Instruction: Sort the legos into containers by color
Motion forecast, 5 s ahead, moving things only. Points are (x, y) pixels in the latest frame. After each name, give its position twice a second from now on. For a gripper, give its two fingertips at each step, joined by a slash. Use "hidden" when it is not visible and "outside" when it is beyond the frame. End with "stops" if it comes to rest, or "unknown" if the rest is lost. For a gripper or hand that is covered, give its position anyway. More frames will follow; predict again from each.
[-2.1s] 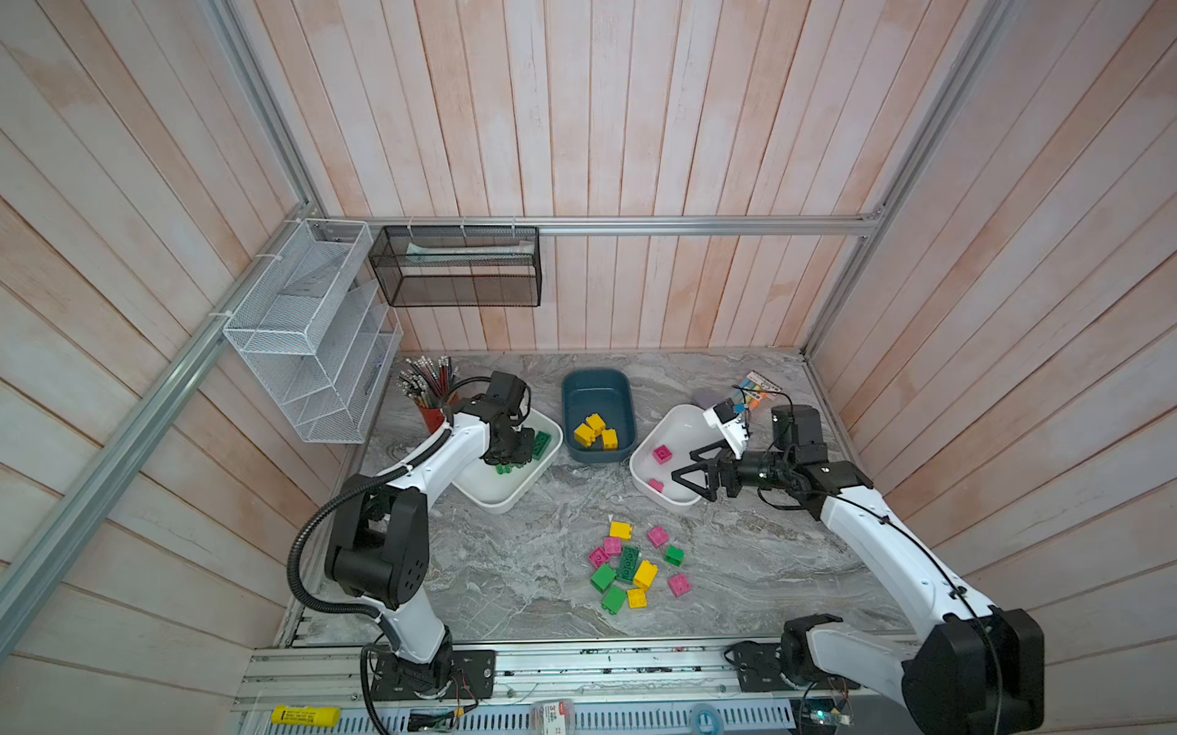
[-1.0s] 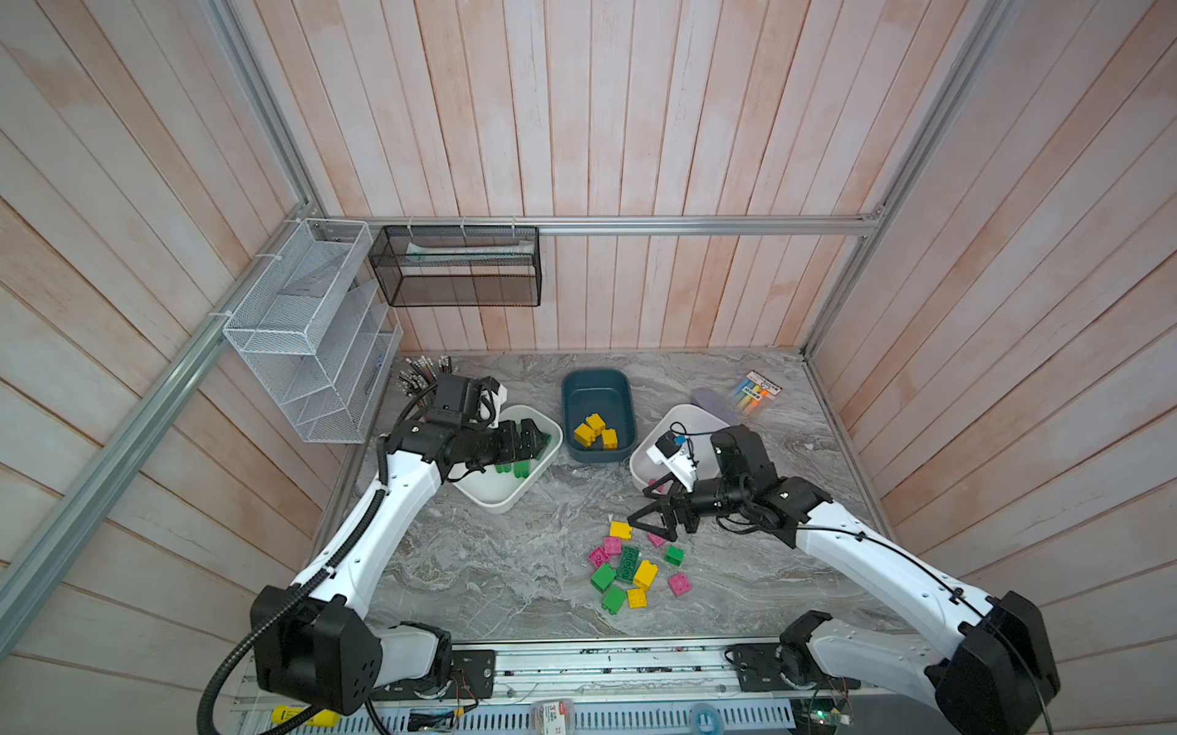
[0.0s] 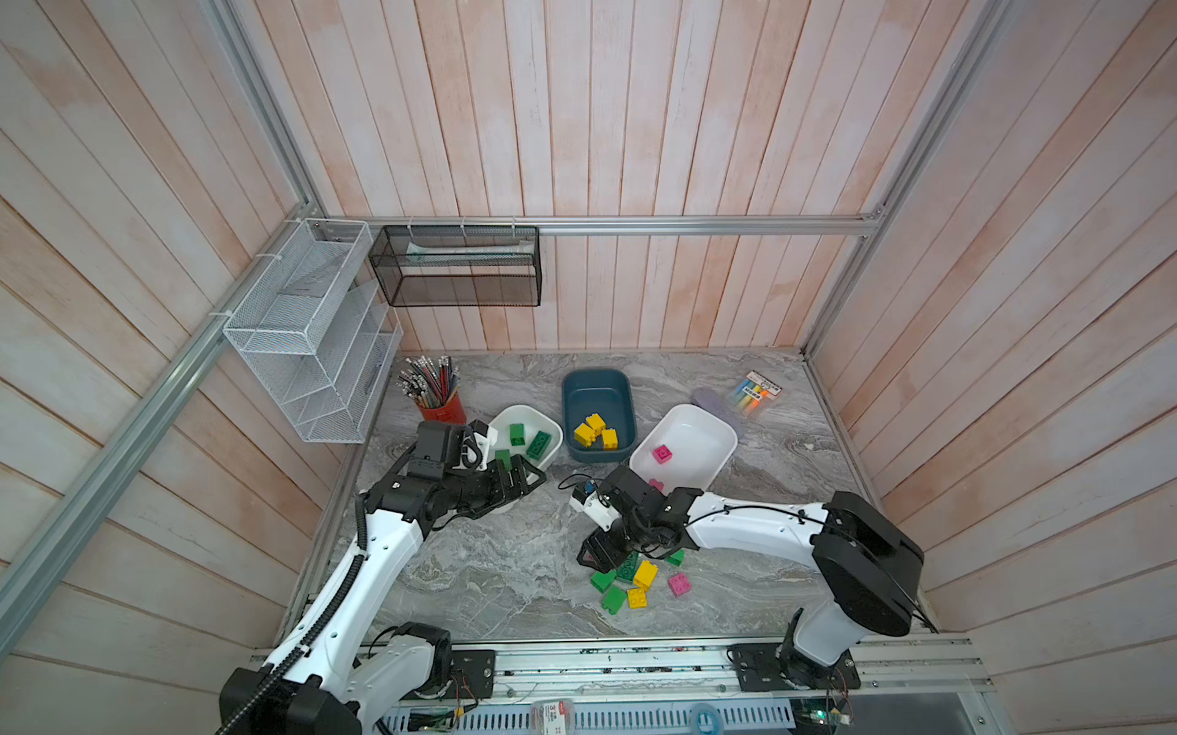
robot's left gripper: (509, 495)/(544, 478) (508, 497)/(543, 480) (508, 498)/(543, 481) (514, 490)/(547, 472) (519, 483)/(551, 464) (521, 482)/(552, 464) (512, 482)/(544, 462) (513, 480)/(543, 461) (507, 480)/(536, 459) (510, 475)/(537, 455) (512, 466)/(538, 445)
robot's right gripper: (579, 560)/(597, 542) (591, 569)/(607, 551) (593, 561)/(602, 551) (612, 483)/(623, 476) (650, 462)/(660, 457) (642, 464)/(660, 452) (615, 529)/(622, 502) (610, 544)/(613, 521) (615, 532)/(617, 519) (605, 478)/(609, 465) (611, 414)/(618, 404)

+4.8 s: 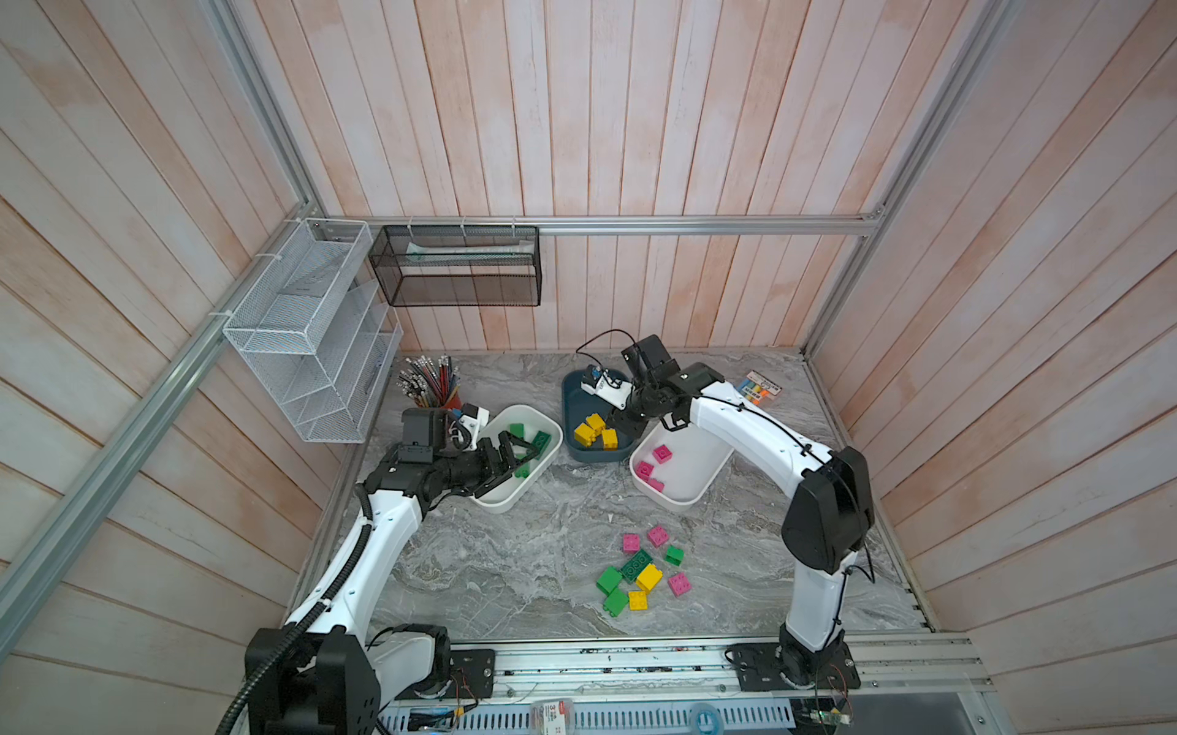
robot's right gripper: (607, 424)/(614, 412) (604, 415)/(611, 406) (602, 420)/(616, 397) (621, 537)/(626, 503) (625, 562)/(627, 530) (628, 549)/(629, 531) (622, 498)/(626, 484) (676, 458)/(683, 448) (669, 475)/(681, 459) (645, 477)/(664, 458) (646, 537)/(668, 521)

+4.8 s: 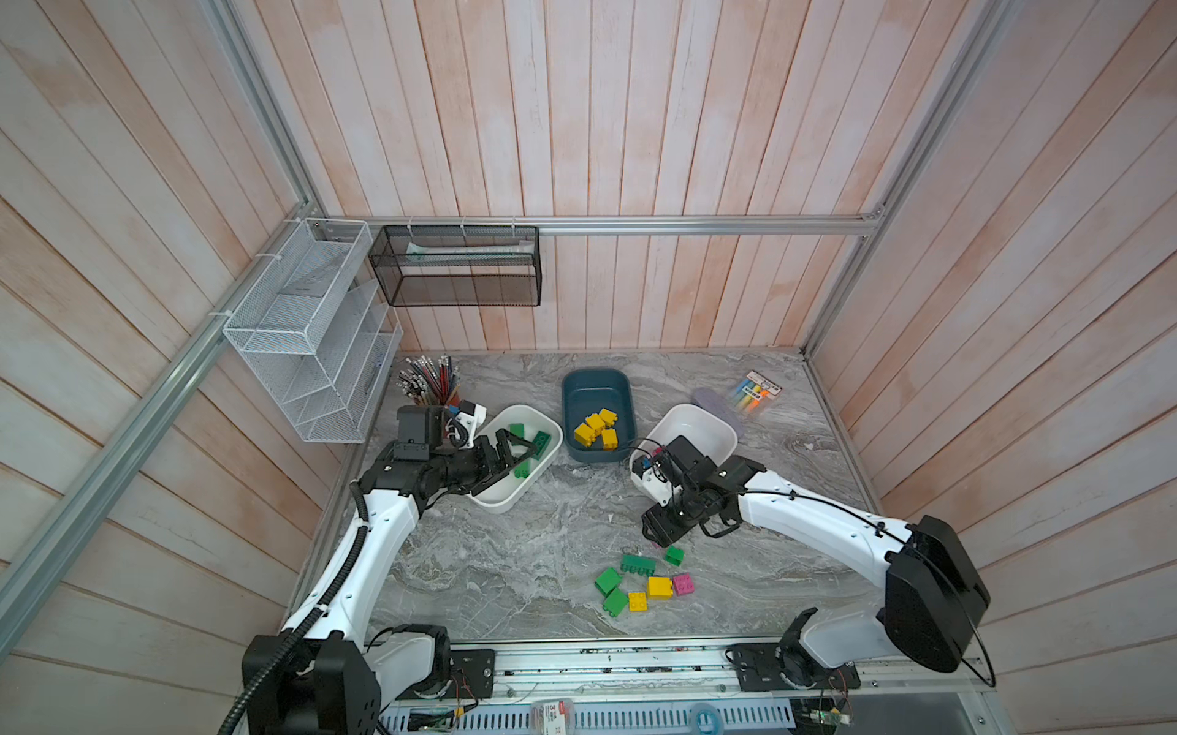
green lego brick: (609, 581) (609, 581) (609, 581) (609, 581) (609, 581) (609, 581) (609, 581) (609, 581) (605, 577) (598, 570) (559, 488)
robot's left gripper: (509, 470)/(536, 449) (508, 472)/(535, 452) (508, 475)/(535, 454) (509, 471)/(535, 450) (511, 465)/(534, 443) (510, 468)/(534, 446) (505, 467)/(530, 445) (505, 467)/(530, 445) (502, 466)/(527, 444) (497, 470)/(523, 447) (484, 469)/(510, 445)
robot's right gripper: (645, 534)/(667, 517) (646, 539)/(665, 525) (651, 543)/(662, 535) (642, 468)/(653, 461) (679, 452)/(690, 447) (662, 445)/(686, 430) (624, 536)/(633, 502) (620, 586)/(616, 548) (612, 587)/(605, 555) (598, 583)/(593, 564) (566, 514)/(567, 498)

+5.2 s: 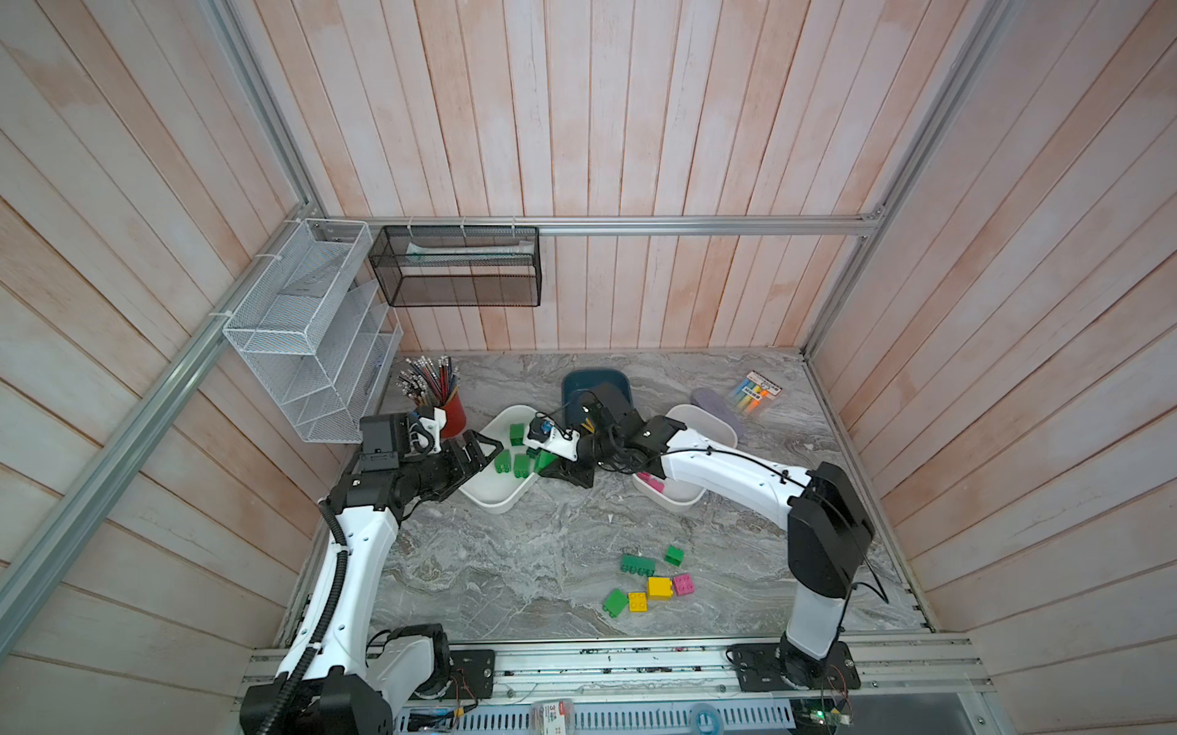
green lego brick: (546, 461) (505, 463) (502, 483) stops
long dark green lego brick: (638, 564) (638, 564) (638, 564) (638, 564) (638, 564) (632, 556) (584, 507) (516, 464) (490, 470) stops
robot's left gripper: (471, 471)/(501, 446) (444, 472)/(479, 447) (445, 483)/(479, 456) (454, 487)/(485, 460) (460, 489)/(489, 462) stops
robot's right gripper: (539, 475)/(542, 460) (496, 474)/(498, 461) (488, 486)/(494, 463) (566, 507)/(572, 477) (633, 573)/(640, 542) (636, 574)/(639, 558) (577, 509)/(579, 499) (497, 476)/(500, 469) (470, 479)/(478, 466) (542, 472)/(553, 450) (609, 580)/(615, 547)

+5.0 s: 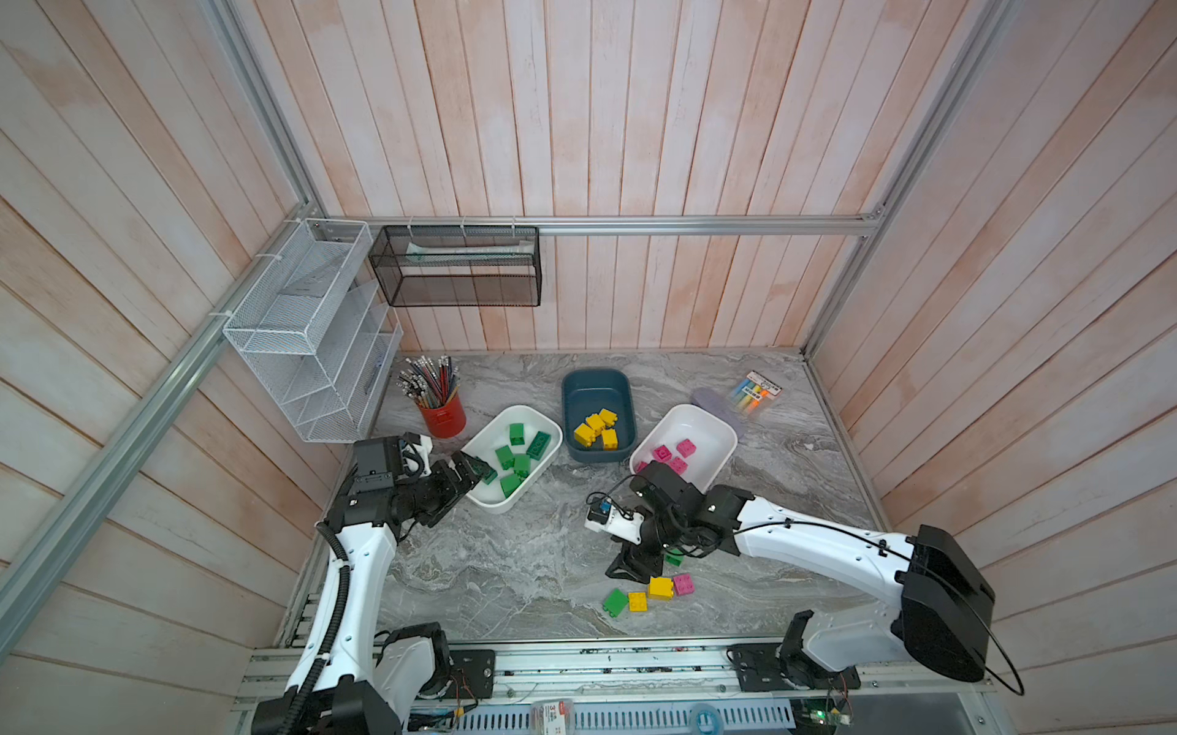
green lego brick: (614, 603) (614, 603) (614, 602) (612, 593) (606, 577) (532, 468) (492, 456) (484, 462) (480, 465) hidden hidden
robot's left gripper: (458, 496)/(488, 467) (458, 496)/(488, 467) (458, 497)/(488, 468) (459, 499)/(489, 471) (459, 499)/(489, 471) (456, 495)/(487, 467) (456, 495)/(486, 467) (457, 495)/(487, 466) (464, 490)/(492, 462) (483, 493)/(509, 466) (482, 492)/(508, 465)
robot's right gripper: (608, 574)/(614, 542) (626, 613)/(618, 577) (616, 612)/(606, 581) (607, 602)/(601, 580) (604, 589)/(602, 574) (526, 476)/(529, 463) (482, 464)/(486, 453) (494, 462)/(504, 441) (591, 479)/(607, 456) (638, 532)/(660, 515) (662, 559)/(686, 548)

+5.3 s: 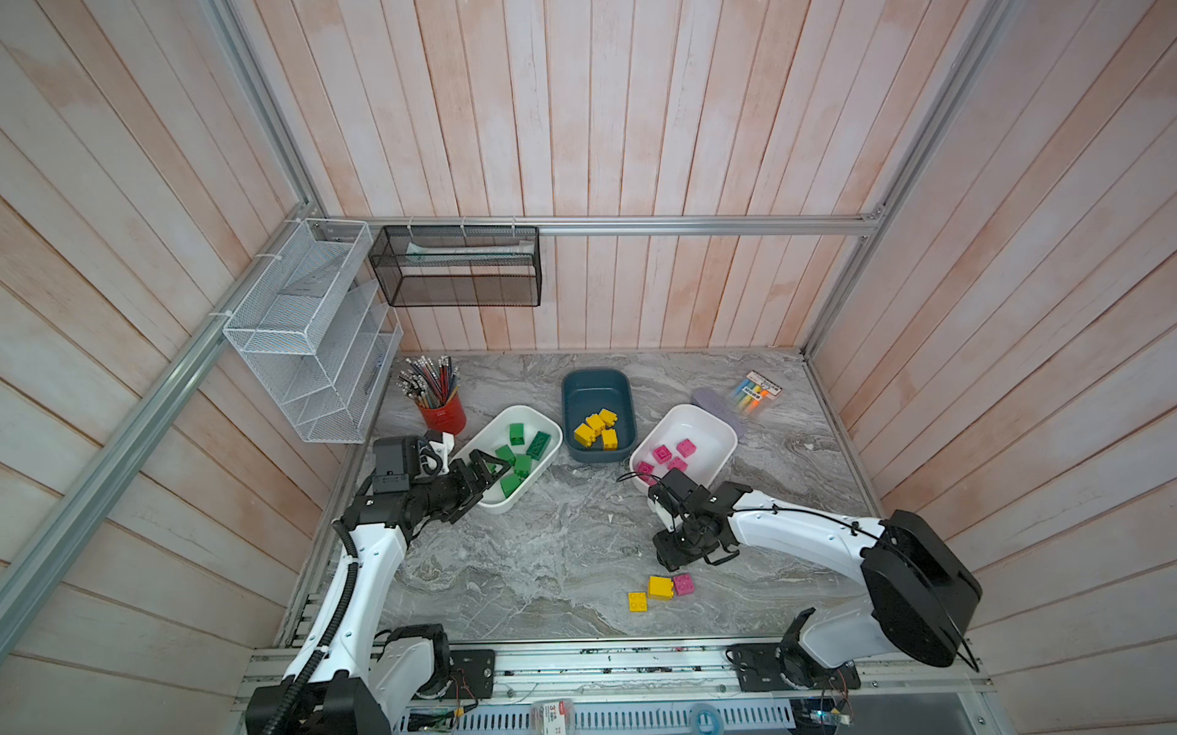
yellow lego brick: (658, 586) (658, 586) (658, 586) (658, 586) (658, 586) (658, 586) (658, 586) (658, 586) hidden (622, 476) (604, 426)
robot's right gripper: (660, 560)/(682, 549) (663, 560)/(675, 554) (622, 488)/(631, 484) (532, 438)/(539, 435) (516, 427)/(530, 417) (551, 450)/(569, 430) (642, 552)/(653, 521) (662, 592)/(662, 555) (657, 595)/(657, 571) (633, 544)/(635, 529) (599, 415)/(607, 405)

